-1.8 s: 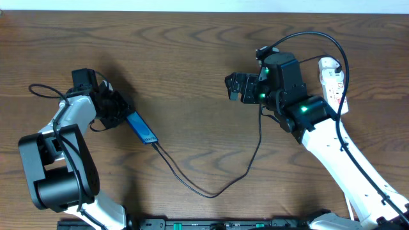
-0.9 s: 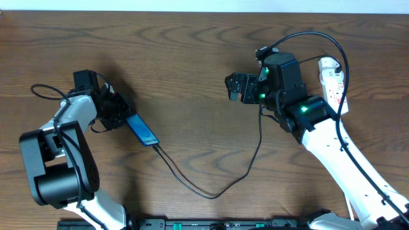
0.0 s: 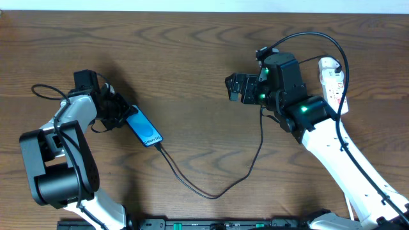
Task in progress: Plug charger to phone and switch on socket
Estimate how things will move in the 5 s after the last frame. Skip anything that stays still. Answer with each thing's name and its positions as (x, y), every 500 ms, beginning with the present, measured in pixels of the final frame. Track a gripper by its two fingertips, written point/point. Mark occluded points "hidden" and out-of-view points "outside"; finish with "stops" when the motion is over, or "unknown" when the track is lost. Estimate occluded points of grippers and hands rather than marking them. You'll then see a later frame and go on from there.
robot's left gripper: (131, 116)/(136, 111) (131, 116)/(136, 111) (131, 117)/(137, 110) (131, 117)/(137, 109) (128, 118)/(141, 103) (123, 117)/(141, 100) (117, 95)/(143, 85) (120, 88)/(153, 87) stops
robot's right gripper: (227, 80)/(257, 83) (227, 80)/(257, 83) (227, 80)/(257, 83) (227, 80)/(257, 83) (227, 80)/(257, 83) (228, 83)/(257, 85) (228, 85)/(258, 88) (228, 86)/(258, 88) (229, 85)/(258, 87) (253, 80)/(279, 86) (294, 89)/(317, 99)

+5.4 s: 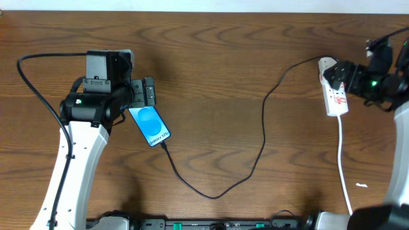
robot's right gripper: (324, 74)/(352, 84) (337, 79)/(364, 89) (334, 82)/(360, 90) (328, 84)/(352, 90) (326, 76)/(350, 80) (325, 75)/(348, 79) (319, 79)/(340, 85) stops

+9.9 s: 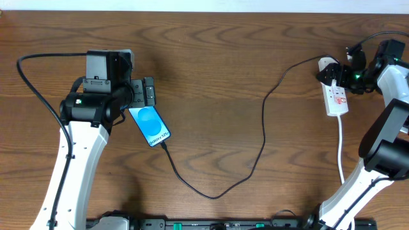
robot's left gripper: (120, 88)/(152, 87) (120, 88)/(152, 87) (120, 88)/(152, 87) (120, 88)/(152, 87) (120, 88)/(152, 87) (120, 88)/(152, 87) (120, 88)/(152, 87) (118, 86)/(151, 86) (115, 97)/(149, 99) (111, 115)/(145, 117) (108, 125)/(141, 125)
robot's right gripper: (317, 77)/(338, 84) (319, 84)/(342, 96) (345, 81)/(374, 95) (355, 76)/(387, 91) stops

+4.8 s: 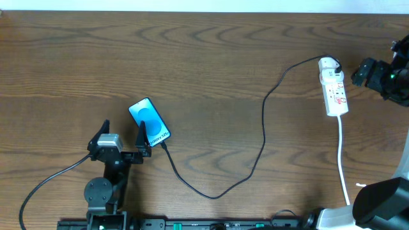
robot's left gripper: (109, 121)/(142, 122) (106, 129)/(138, 128) (106, 132)/(137, 129) (104, 133)/(134, 128) (103, 132)/(135, 129) stops
robot's right gripper: (354, 75)/(386, 90) (354, 75)/(386, 90) (354, 75)/(386, 90) (354, 75)/(386, 90) (354, 75)/(386, 90) (354, 76)/(386, 90) (354, 75)/(386, 90) (354, 76)/(386, 90) (354, 76)/(386, 90) (354, 68)/(385, 82) (326, 73)/(358, 80)

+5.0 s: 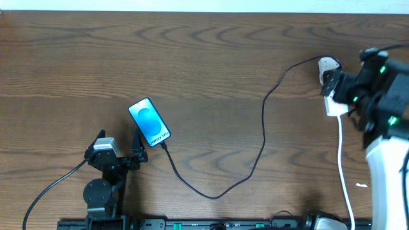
robot's right gripper: (326, 73)/(358, 80) (302, 99)/(335, 99) (299, 118)/(333, 117) (292, 129)/(327, 125) (292, 133)/(326, 129) (296, 132)/(331, 130) (301, 130)/(334, 132) stops

